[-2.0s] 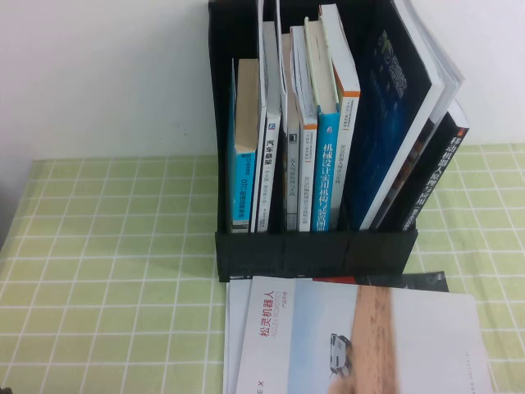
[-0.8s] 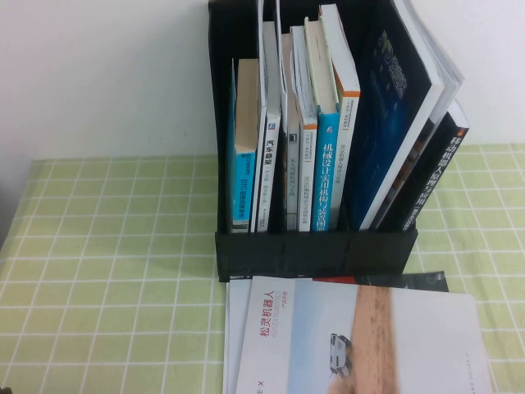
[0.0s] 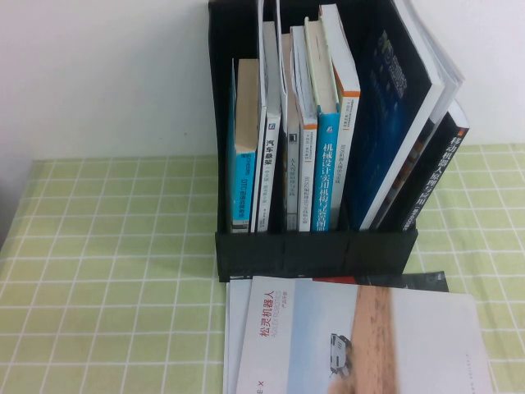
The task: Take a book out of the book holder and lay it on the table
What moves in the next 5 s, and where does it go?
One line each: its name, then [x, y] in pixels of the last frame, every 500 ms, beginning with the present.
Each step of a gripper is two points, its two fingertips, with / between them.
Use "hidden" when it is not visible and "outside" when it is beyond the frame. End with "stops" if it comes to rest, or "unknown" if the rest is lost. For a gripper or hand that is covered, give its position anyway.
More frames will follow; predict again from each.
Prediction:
black robotics textbook: [414, 150] [414, 150] [414, 150] [414, 150] [414, 150] [414, 150] [414, 150] [412, 149] [410, 149] [412, 134] [440, 65]
large dark blue book: [390, 111] [390, 111] [390, 111] [390, 111] [390, 111] [390, 111] [386, 110] [369, 107] [359, 107] stops
white-edged magazine: [410, 112] [410, 112] [410, 112] [410, 112] [410, 112] [410, 112] [406, 112] [385, 110] [376, 109] stops
robot's left gripper: outside outside outside [25, 221]/[25, 221] [239, 106]/[239, 106] outside [476, 28]/[476, 28] [397, 35]/[397, 35] [382, 37]/[382, 37] [382, 36]/[382, 36] outside
robot's right gripper: outside outside outside outside outside outside [513, 266]/[513, 266] [461, 218]/[482, 212] [399, 157]/[421, 152] [375, 158]/[382, 156] [414, 47]/[425, 45]

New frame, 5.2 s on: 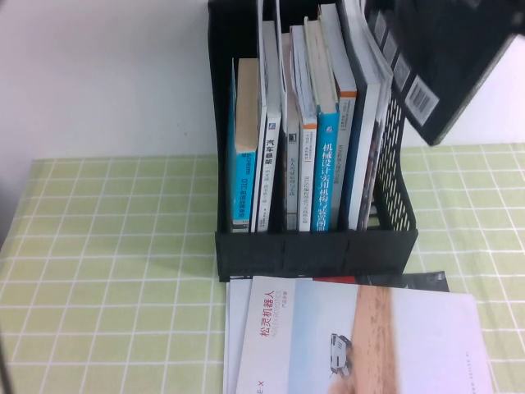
black robotics textbook: [451, 37] [402, 115] [414, 263] [406, 240] [372, 305] [358, 339] [356, 343] stops
large dark blue book: [358, 107] hidden [399, 113] stops
white-edged magazine: [373, 109] hidden [424, 113] stops
robot's left gripper: outside outside [133, 171]/[133, 171] [121, 173]/[121, 173] [125, 187]/[125, 187] [130, 211]/[130, 211] [97, 233]/[97, 233] outside [62, 371]/[62, 372] [66, 373]/[66, 373] [50, 365]/[50, 365]
robot's right gripper: outside [400, 57]/[407, 47] [402, 237]/[405, 222] [380, 225]/[385, 210] [307, 277]/[310, 264] [289, 340]/[291, 328] outside/[271, 347] [321, 341]/[321, 338] [499, 368]/[499, 368] [511, 390]/[511, 389] [511, 389]/[511, 389]

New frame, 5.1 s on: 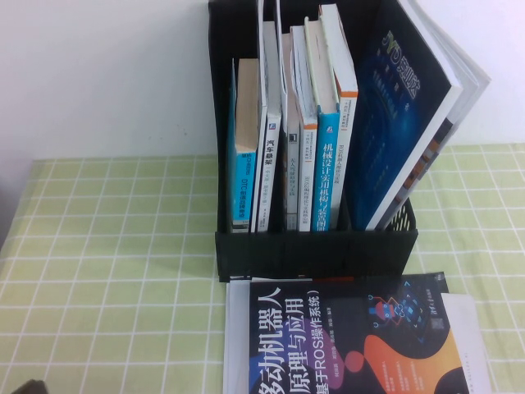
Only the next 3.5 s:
robot's left gripper: [30, 360]/[31, 360] outside stops
robot's right gripper: [511, 389]/[511, 389] [511, 390]/[512, 389] [511, 391]/[511, 390] outside outside outside outside outside

